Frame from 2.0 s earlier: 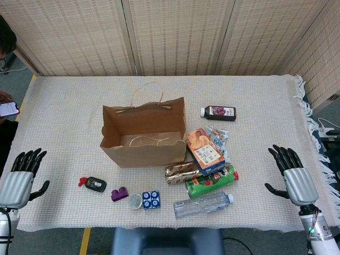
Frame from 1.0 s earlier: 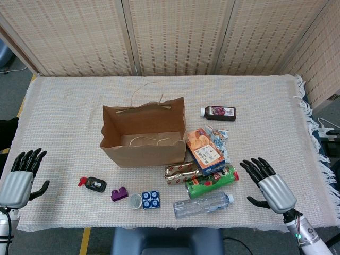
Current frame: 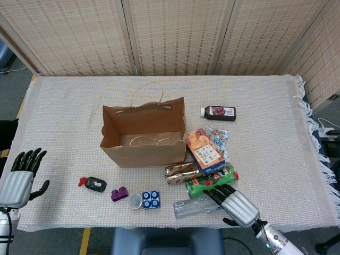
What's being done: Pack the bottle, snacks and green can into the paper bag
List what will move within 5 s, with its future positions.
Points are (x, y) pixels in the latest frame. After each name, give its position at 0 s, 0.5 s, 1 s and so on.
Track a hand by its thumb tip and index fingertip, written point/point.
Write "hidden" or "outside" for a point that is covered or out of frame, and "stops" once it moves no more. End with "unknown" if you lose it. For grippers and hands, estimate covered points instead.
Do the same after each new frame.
clear plastic bottle: (202, 205) (202, 205) (203, 205) (205, 208) (205, 201) (197, 175) (186, 126) (137, 99) (127, 110) (144, 133) (150, 143)
right robot hand: (223, 219)/(203, 191) (215, 222)/(194, 195) (212, 222)/(190, 196) (210, 221)/(191, 197) (208, 211)/(195, 189) (203, 187)/(195, 161) (192, 141)/(189, 112) (147, 117)/(141, 87) (136, 122)/(126, 92) (150, 126)/(135, 88) (175, 135)/(160, 98)

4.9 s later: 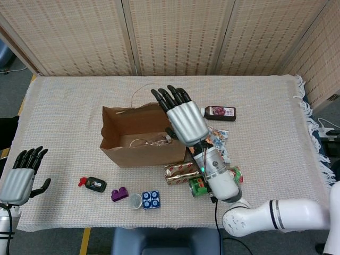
orange and blue snack box: (206, 152) (206, 152) (206, 152) (206, 152) (206, 152) (205, 152) (210, 142) (231, 114) (216, 95) (157, 131) (158, 131)
right robot hand: (166, 129)/(152, 91) (210, 157)/(194, 125) (224, 174)/(205, 148) (217, 176)/(198, 152) (211, 173)/(194, 150) (208, 172)/(194, 151) (219, 163)/(209, 142) (244, 141)/(239, 115) (232, 127)/(229, 98) (180, 156)/(165, 132) (175, 153)/(164, 126)

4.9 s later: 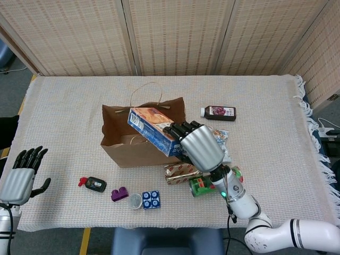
orange and blue snack box: (158, 131) (161, 132) (167, 134) (170, 136) stops
pale blue snack bag: (218, 145) (218, 145) (218, 145) (218, 145) (218, 145) (218, 145) (217, 145) (214, 143) (212, 142) (227, 121) (206, 108)
right robot hand: (176, 155)/(164, 130) (174, 144)/(164, 109) (186, 140)/(180, 101) (214, 148)/(210, 112) (224, 158)/(218, 126) (217, 163)/(210, 133) (218, 162)/(212, 133) (215, 158)/(210, 130) (211, 155)/(207, 134) (226, 135)/(225, 115) (206, 127)/(203, 103)

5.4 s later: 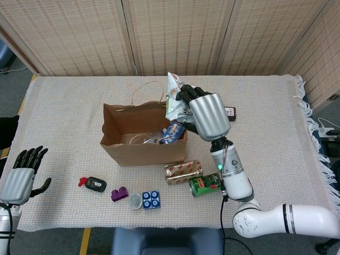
pale blue snack bag: (181, 100) (165, 120) (168, 121) (171, 120) (171, 120) (169, 117) (167, 112) (166, 117) (166, 121) stops
right robot hand: (182, 124)/(177, 97) (161, 141)/(159, 115) (161, 142)/(161, 106) (171, 139)/(166, 97) (172, 137)/(169, 92) (171, 133)/(169, 84) (167, 125)/(163, 84) (158, 131)/(152, 91) (178, 145)/(168, 104) (214, 171)/(199, 136) (227, 190)/(208, 161)

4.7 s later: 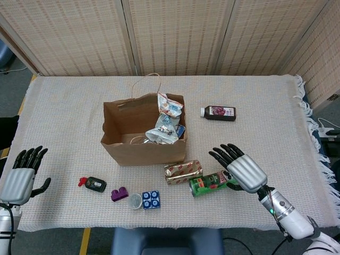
green chip can: (216, 182) (216, 182) (217, 184) (218, 179) (215, 158) (199, 123) (153, 106) (122, 109) (123, 118) (131, 127) (131, 127)
right robot hand: (227, 184)/(209, 152) (227, 194)/(208, 167) (226, 193)/(212, 171) (225, 188)/(215, 168) (220, 169)/(214, 147) (202, 137)/(200, 109) (162, 123)/(158, 93) (134, 125)/(128, 97) (134, 129)/(120, 90) (151, 126)/(139, 86) (194, 154)/(181, 118)

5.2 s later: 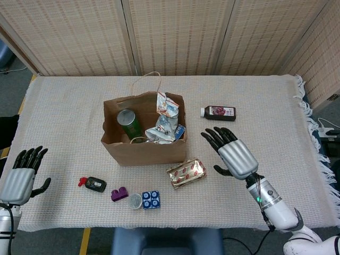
gold foil snack packet: (186, 173) (186, 173) (186, 173) (187, 174) (194, 183) (218, 166) (218, 129) (177, 106) (148, 110) (143, 128) hidden
right robot hand: (215, 167)/(201, 133) (211, 190)/(191, 164) (200, 190)/(181, 166) (191, 190)/(173, 167) (192, 190)/(180, 173) (214, 172)/(208, 152) (213, 136)/(210, 112) (174, 114)/(171, 87) (149, 112)/(142, 80) (146, 114)/(135, 71) (196, 127)/(188, 88)

